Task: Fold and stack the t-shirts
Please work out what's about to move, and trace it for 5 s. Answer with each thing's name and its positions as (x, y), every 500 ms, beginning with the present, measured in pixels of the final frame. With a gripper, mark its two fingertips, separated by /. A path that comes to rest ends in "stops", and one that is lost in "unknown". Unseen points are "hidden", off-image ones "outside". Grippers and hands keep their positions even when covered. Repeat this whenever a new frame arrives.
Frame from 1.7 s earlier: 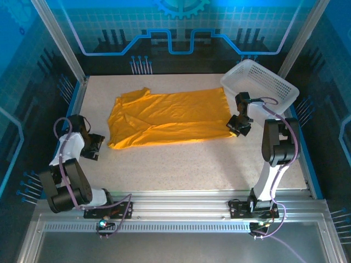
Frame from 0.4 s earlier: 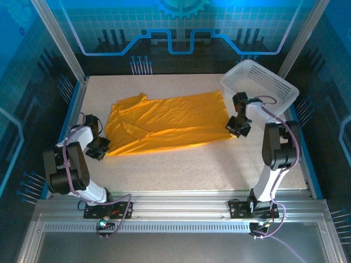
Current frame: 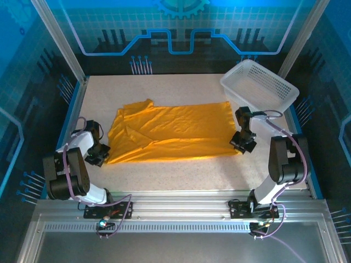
robot's left gripper: (102, 164)/(104, 161) (97, 165)/(101, 159) (135, 156)/(140, 147) (144, 151)/(147, 146) (147, 142)/(148, 142) (158, 131)/(158, 131) (153, 131)/(159, 128) (136, 130)/(136, 130) (132, 123)/(132, 123) (122, 143)/(124, 140) (111, 152)/(116, 147)
robot's right gripper: (239, 152)/(239, 152) (238, 152)/(245, 156) (203, 135)/(211, 138) (199, 136)/(207, 139) (200, 136)/(206, 138) (202, 135)/(208, 137) (202, 135)/(208, 137) (202, 136)/(207, 138) (207, 136)/(212, 138) (222, 138)/(227, 141) (220, 143)/(226, 145)

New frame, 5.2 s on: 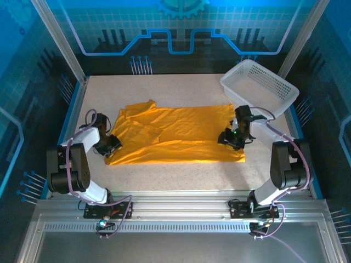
orange t-shirt: (174, 135) (174, 135) (174, 135) (174, 135) (174, 135) (174, 135) (174, 135) (173, 136) (172, 137) (171, 139) (170, 141)
robot's left gripper: (113, 154)/(119, 149) (117, 152)/(119, 150) (115, 154)/(119, 150) (117, 153)/(117, 153) (112, 152)/(112, 152) (111, 146)/(112, 146) (111, 146)/(111, 146) (106, 149)/(111, 146) (120, 158)/(123, 155) (115, 166)/(117, 162) (111, 141)/(115, 135)
robot's right gripper: (219, 144)/(226, 147) (220, 146)/(227, 150) (219, 146)/(226, 150) (219, 147)/(226, 150) (219, 147)/(226, 150) (222, 147)/(229, 150) (225, 147)/(232, 150) (225, 146)/(232, 149) (217, 152)/(224, 154) (216, 162)/(223, 164) (211, 146)/(220, 149)

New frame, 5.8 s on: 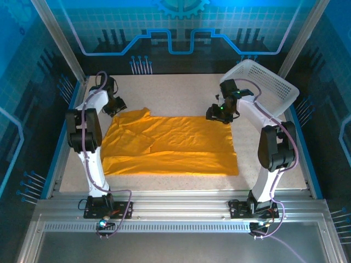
orange t-shirt: (168, 145) (168, 145) (168, 145) (168, 145) (168, 145) (168, 144) (168, 145) (168, 151) (168, 155) stops
robot's left gripper: (117, 114)/(123, 110) (120, 115)/(123, 114) (124, 112)/(124, 111) (122, 104)/(123, 104) (125, 104)/(125, 104) (124, 102)/(124, 102) (119, 109)/(119, 109) (107, 145)/(107, 144) (102, 155)/(102, 155) (104, 163)/(104, 162) (106, 169)/(111, 163)
robot's right gripper: (208, 119)/(216, 121) (207, 121)/(215, 123) (208, 122)/(216, 124) (218, 115)/(226, 116) (223, 115)/(229, 117) (227, 116)/(227, 116) (226, 109)/(226, 109) (232, 130)/(232, 130) (232, 138)/(232, 138) (236, 149)/(236, 149) (233, 151)/(241, 152)

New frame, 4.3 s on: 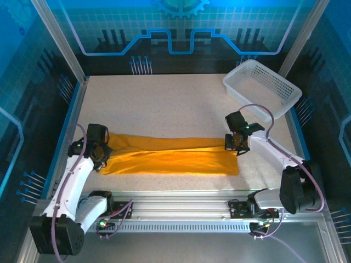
orange t-shirt: (167, 156) (167, 156) (167, 156) (167, 156) (167, 155) (166, 146) (167, 133) stops
robot's left gripper: (102, 158)/(102, 158) (107, 166)/(107, 166) (106, 150)/(111, 143) (105, 139)/(111, 132) (109, 138)/(109, 138) (106, 129)/(106, 129) (100, 123)/(106, 117) (126, 128)/(131, 124) (131, 135)/(136, 132) (135, 133)/(135, 133) (143, 145)/(143, 145)
robot's right gripper: (234, 146)/(234, 146) (233, 150)/(239, 151) (225, 146)/(230, 147) (227, 144)/(230, 145) (228, 143)/(230, 144) (225, 132)/(225, 132) (218, 116)/(225, 119) (209, 120)/(217, 121) (206, 123)/(215, 125) stops

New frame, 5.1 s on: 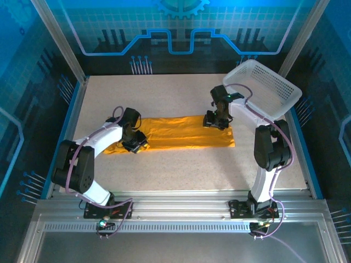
orange t-shirt: (167, 133) (167, 133) (167, 133) (167, 133) (167, 133) (167, 133) (167, 132) (172, 128) (187, 123) stops
robot's left gripper: (141, 149)/(145, 146) (120, 141)/(125, 135) (114, 144)/(120, 138) (117, 143)/(121, 139) (115, 143)/(115, 143) (111, 147)/(116, 143) (121, 147)/(125, 143) (124, 130)/(128, 126) (158, 99)/(161, 94) (154, 91)/(160, 85) (177, 139)/(182, 135)
robot's right gripper: (206, 127)/(214, 128) (205, 127)/(213, 129) (202, 128)/(210, 129) (202, 128)/(210, 129) (202, 127)/(209, 129) (202, 128)/(209, 130) (218, 123)/(224, 124) (220, 142)/(226, 143) (193, 169)/(199, 171) (191, 153)/(199, 156) (210, 151)/(215, 152)

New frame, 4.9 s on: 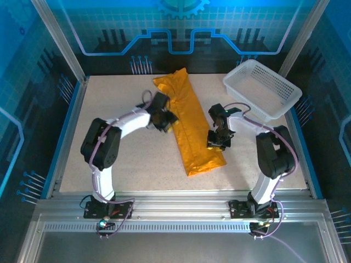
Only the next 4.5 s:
orange t-shirt: (189, 122) (181, 127) (175, 131) (175, 131) (175, 132) (174, 135) (174, 127) (174, 120) (173, 116) (173, 116)
robot's left gripper: (171, 127)/(176, 122) (171, 149)/(175, 144) (153, 152)/(160, 144) (154, 180)/(160, 175) (161, 182)/(163, 180) (160, 184)/(161, 184) (160, 166)/(160, 166) (160, 130)/(160, 130) (158, 121)/(162, 115) (153, 137)/(157, 130)
robot's right gripper: (210, 148)/(216, 150) (200, 162)/(206, 162) (191, 167)/(198, 169) (197, 175)/(205, 178) (193, 174)/(197, 176) (195, 181)/(195, 181) (192, 162)/(192, 162) (187, 130)/(187, 130) (182, 120)/(188, 123) (190, 127)/(199, 131)

